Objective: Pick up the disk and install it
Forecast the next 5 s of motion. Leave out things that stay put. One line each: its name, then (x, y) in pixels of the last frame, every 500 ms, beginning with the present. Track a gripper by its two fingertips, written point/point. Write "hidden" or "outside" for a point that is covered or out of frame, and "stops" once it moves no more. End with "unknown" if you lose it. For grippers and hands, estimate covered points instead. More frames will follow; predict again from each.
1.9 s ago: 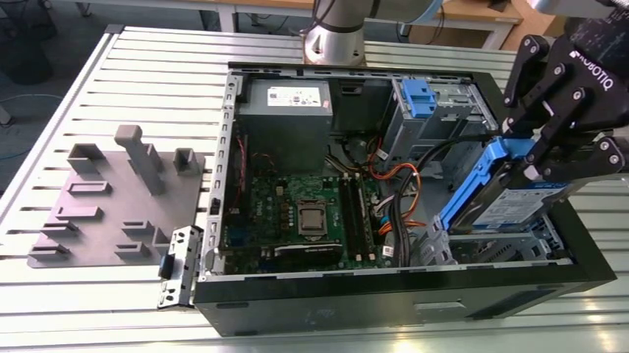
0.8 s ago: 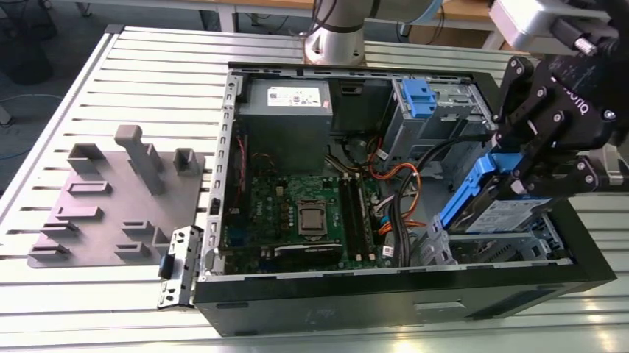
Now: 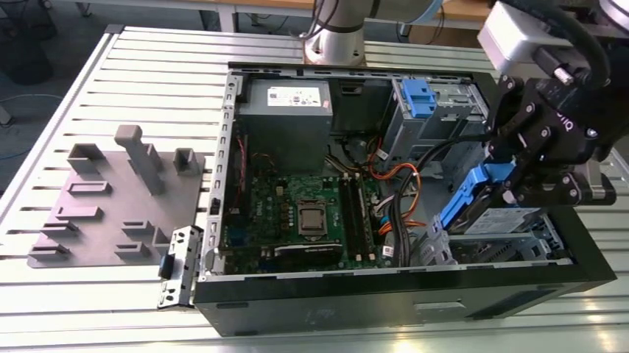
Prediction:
hard disk in blue caddy: (489, 214) (484, 222) (478, 230) (472, 238) (466, 246) stops
black two-finger gripper: (488, 204)/(478, 168) (486, 208)/(475, 173) (483, 212)/(473, 177) (481, 216)/(470, 182) (478, 220)/(467, 187) (479, 221)/(467, 188) (480, 222)/(469, 188) (484, 221)/(472, 189) (487, 221)/(476, 189) (491, 221)/(480, 190) (494, 221)/(483, 190)

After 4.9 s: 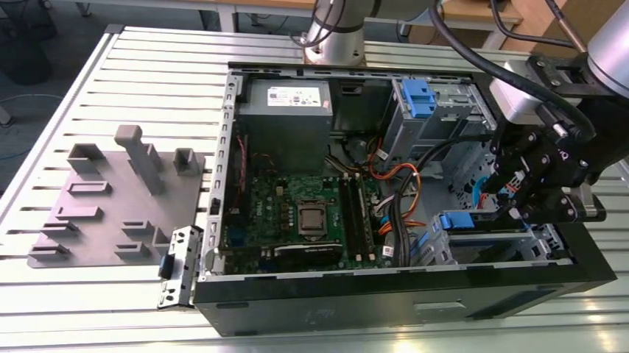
black two-finger gripper: (493, 221)/(483, 190) (494, 221)/(483, 190) (496, 218)/(485, 188) (499, 215)/(487, 185) (500, 215)/(489, 185) (501, 214)/(490, 185) (503, 214)/(491, 185) (504, 214)/(492, 184) (505, 214)/(493, 184) stops

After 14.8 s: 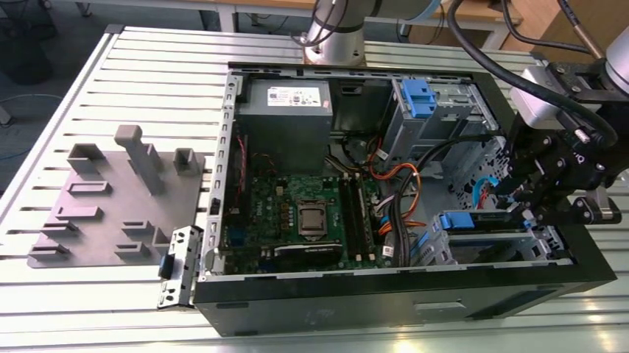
black two-finger gripper: (508, 221)/(493, 193) (505, 215)/(495, 197) (501, 210)/(497, 201) (498, 210)/(494, 201) (495, 211)/(491, 202) (493, 212)/(489, 203) (491, 211)/(487, 203) stops

